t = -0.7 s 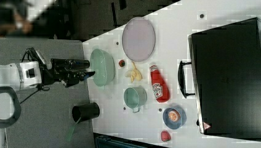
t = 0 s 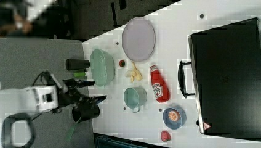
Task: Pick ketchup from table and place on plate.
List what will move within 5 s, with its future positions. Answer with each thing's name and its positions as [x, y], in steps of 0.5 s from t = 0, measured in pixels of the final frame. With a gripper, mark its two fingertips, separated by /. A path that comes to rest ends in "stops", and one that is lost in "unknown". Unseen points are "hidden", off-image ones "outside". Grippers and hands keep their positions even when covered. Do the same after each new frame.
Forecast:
red ketchup bottle: [159, 85] [159, 85] [159, 85] [156, 84] [153, 83] [149, 82] [128, 76] [111, 67] [119, 54] [127, 42] [135, 36]
black robot gripper: [106, 96]/[95, 83] [130, 93]/[121, 85] [154, 90]/[148, 87] [159, 89]/[153, 87] [158, 90]/[152, 87] [157, 91]/[150, 87] [138, 86]/[130, 81] [122, 77]/[113, 72] [129, 64]/[121, 59] [136, 52]/[130, 46] [144, 45]/[138, 39]

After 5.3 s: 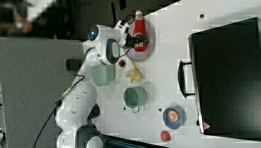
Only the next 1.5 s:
black robot gripper: [148, 42]/[142, 37] [142, 40]/[137, 35] [106, 55]/[97, 45] [83, 65]/[73, 52]

